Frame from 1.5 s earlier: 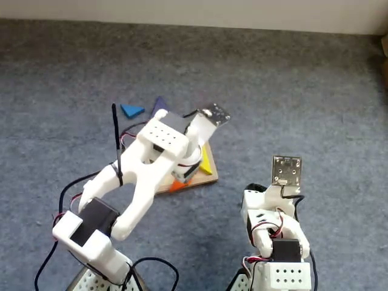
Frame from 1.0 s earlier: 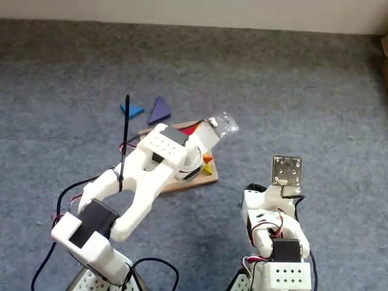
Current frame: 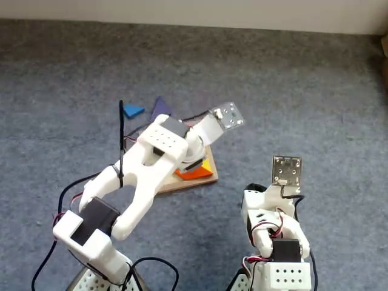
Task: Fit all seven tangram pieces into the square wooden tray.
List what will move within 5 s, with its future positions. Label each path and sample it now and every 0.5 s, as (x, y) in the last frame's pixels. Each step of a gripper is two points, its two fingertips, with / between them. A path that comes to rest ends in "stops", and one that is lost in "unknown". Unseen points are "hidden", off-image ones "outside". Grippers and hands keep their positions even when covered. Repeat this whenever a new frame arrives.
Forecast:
small blue triangle piece: (131, 110) (131, 110) (131, 110) (130, 113) (129, 116) (128, 119) (132, 118) (128, 121) (128, 121) (132, 121) (132, 121)
left gripper: (186, 161)/(192, 172) (178, 155)/(187, 165) (171, 149)/(182, 158) (156, 140)/(171, 149) (139, 130)/(158, 138) (122, 120)/(144, 128) (109, 125)/(129, 136) (115, 118)/(136, 128) (124, 122)/(147, 135) (129, 117)/(149, 126) (129, 116)/(148, 124)

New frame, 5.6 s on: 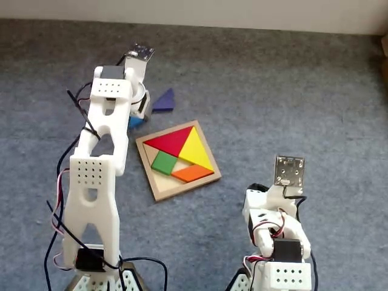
small blue triangle piece: (132, 121) (134, 127) (119, 138) (115, 141) (114, 142) (113, 144) (112, 140) (134, 144) (157, 158) (169, 171) (172, 171)
left gripper: (130, 115)/(147, 121) (132, 118)/(146, 123) (118, 120)/(129, 123) (112, 126)/(127, 130) (110, 133)/(129, 139) (107, 139)/(130, 149) (107, 137)/(127, 146) (130, 140)/(147, 152) (156, 152)/(166, 166) (168, 163)/(173, 178) (171, 164)/(179, 179)

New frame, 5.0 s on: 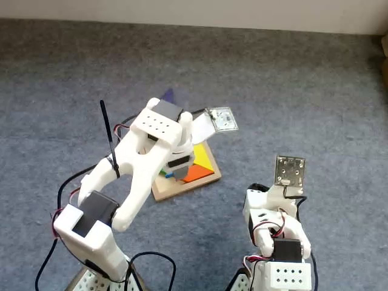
small blue triangle piece: (172, 171) (177, 169) (180, 166) stops
left gripper: (171, 164)/(179, 179) (174, 166)/(181, 185) (176, 164)/(181, 180) (171, 161)/(181, 178) (162, 153)/(178, 169) (156, 136)/(176, 147) (152, 114)/(174, 121) (152, 107)/(170, 114) (152, 106)/(170, 114) stops

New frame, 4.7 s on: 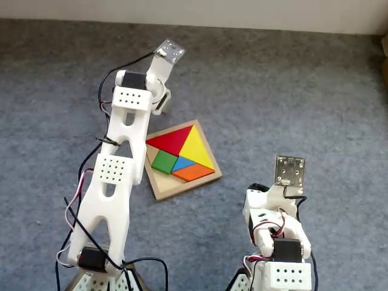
purple triangle piece: hidden hidden hidden (155, 106) hidden hidden hidden (161, 118) (160, 146) (164, 170) (166, 178)
left gripper: (151, 104)/(166, 113) (150, 104)/(170, 112) (150, 104)/(174, 112) (149, 104)/(174, 112) (150, 105)/(171, 113) (149, 108)/(165, 115) (142, 103)/(160, 112) (154, 112)/(172, 124) (159, 141)/(168, 157) (161, 164)/(162, 185) (161, 171)/(160, 200)

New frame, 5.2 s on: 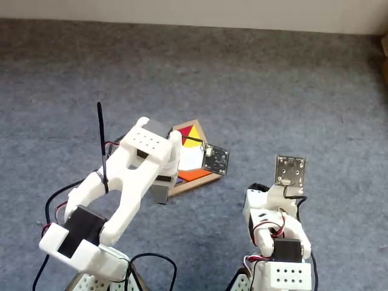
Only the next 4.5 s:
left gripper: (161, 172)/(159, 204) (158, 166)/(157, 187) (155, 162)/(155, 174) (154, 164)/(157, 174) (138, 176)/(145, 183) (114, 190)/(124, 196) (109, 201)/(120, 204) (109, 214)/(120, 216) stops
right gripper: (255, 187)/(267, 190) (255, 187)/(267, 190) (255, 187)/(267, 190) (255, 187)/(267, 190) (255, 187)/(267, 190) (255, 187)/(267, 190) (255, 187)/(267, 190) (254, 197)/(265, 200) stops

